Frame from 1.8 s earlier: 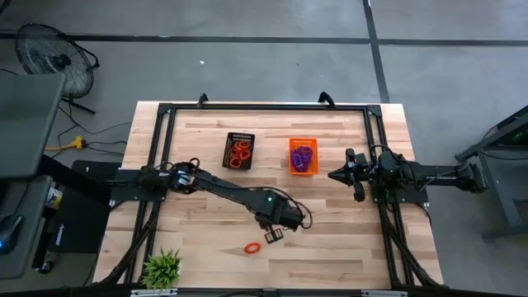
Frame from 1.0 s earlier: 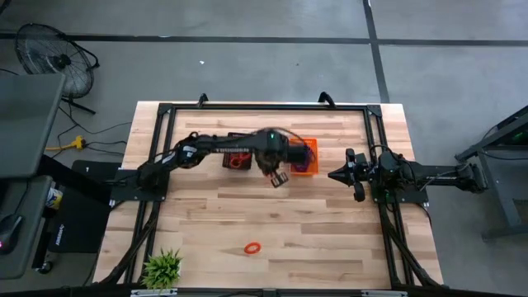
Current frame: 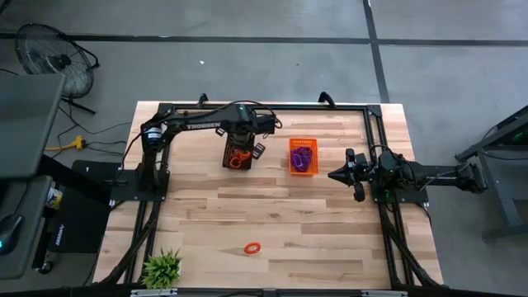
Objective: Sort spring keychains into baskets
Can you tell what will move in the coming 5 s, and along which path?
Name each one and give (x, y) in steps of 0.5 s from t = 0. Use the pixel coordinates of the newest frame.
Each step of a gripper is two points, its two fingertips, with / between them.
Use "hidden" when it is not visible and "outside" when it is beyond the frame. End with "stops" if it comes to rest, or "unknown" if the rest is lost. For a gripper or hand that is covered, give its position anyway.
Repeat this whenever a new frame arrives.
robot's left gripper: (239, 146)/(240, 147) (237, 147)/(238, 148) (237, 149)/(242, 153) (237, 173)/(242, 177) (245, 214)/(249, 219) (246, 232)/(247, 239) (246, 239)/(247, 246) stops

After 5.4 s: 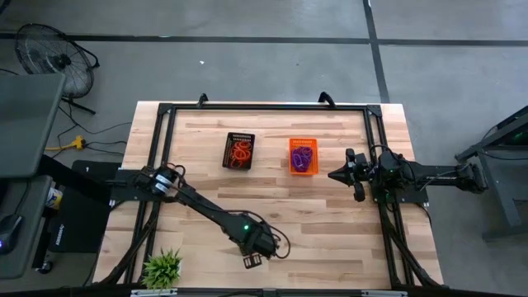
red spring keychain: hidden hidden hidden hidden hidden (248, 180) (243, 151) (235, 143) (238, 150) stops
robot's left gripper: (247, 240)/(249, 246) (248, 239)/(249, 244) (248, 241)/(248, 242) (248, 233)/(249, 234) (248, 212)/(249, 213) (247, 174)/(248, 175) (243, 146)/(244, 147) (233, 137)/(234, 137) (234, 144)/(236, 145) (234, 148)/(239, 150) (247, 151)/(252, 154)

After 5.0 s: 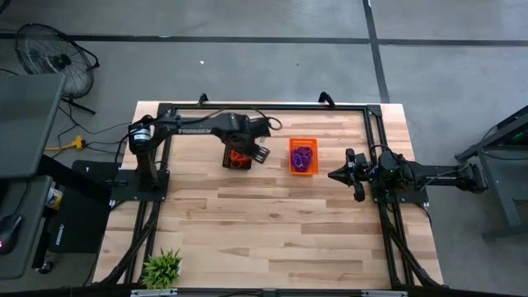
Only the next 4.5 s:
robot's left gripper: (247, 151)/(252, 154) (282, 156)/(284, 158) (276, 153)/(277, 154) (240, 151)/(240, 151) (211, 160)/(211, 161) (202, 171)/(202, 171) (206, 164)/(206, 164) (210, 172)/(210, 172) stops

